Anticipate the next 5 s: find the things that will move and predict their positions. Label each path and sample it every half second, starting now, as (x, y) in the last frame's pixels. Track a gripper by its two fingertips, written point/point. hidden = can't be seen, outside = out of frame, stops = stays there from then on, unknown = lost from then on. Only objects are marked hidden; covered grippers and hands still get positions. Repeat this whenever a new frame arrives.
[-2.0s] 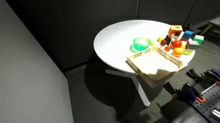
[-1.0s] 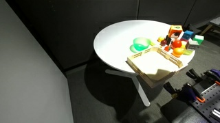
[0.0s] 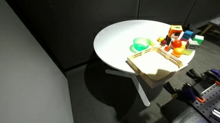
gripper: outside outside outside outside outside outside outside outside outside/(216, 25) outside/(215, 26) outside/(215, 26)

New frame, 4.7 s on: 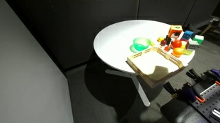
gripper: outside/(215, 26) outside/(214, 26) (219, 23)/(208, 28) (219, 24)/(208, 28) outside/(210, 27) outside/(213, 24) outside/(219, 21) outside outside outside/(217, 11) outside/(212, 7)

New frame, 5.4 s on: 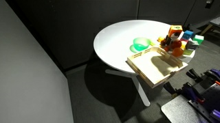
gripper: outside/(208, 9) (219, 11)/(205, 14) (213, 9)/(200, 12) (210, 13)/(197, 16) (210, 18)/(198, 21) (210, 22)/(198, 24) (210, 26)/(199, 29) (212, 28)/(200, 31) stops

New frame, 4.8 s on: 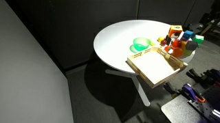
gripper: (212, 28)/(201, 31) (210, 29)/(199, 32) (207, 27)/(196, 29) (204, 29)/(193, 32) (202, 30)/(192, 33) (199, 32)/(190, 35) (199, 36)/(190, 39) (200, 38)/(190, 41) (200, 38)/(191, 40) (202, 33)/(193, 36) (202, 32)/(192, 36)

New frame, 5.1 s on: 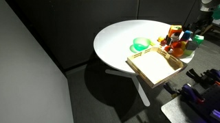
gripper: (202, 32)/(192, 36) (200, 33)/(190, 37) (198, 35)/(189, 39) (197, 37)/(188, 40) (198, 36)/(188, 39) (199, 35)/(187, 37) (199, 35)/(186, 36) (197, 36)/(183, 36) (198, 36)/(184, 35) (199, 36)/(185, 36) (199, 39)/(185, 38)

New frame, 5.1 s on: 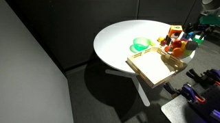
gripper: (199, 39)/(185, 38) (200, 40)/(186, 39) (200, 40)/(185, 39) (200, 41)/(185, 40) (200, 41)/(186, 39) (201, 41)/(187, 39) (201, 42)/(187, 40) (201, 43)/(187, 42) stops

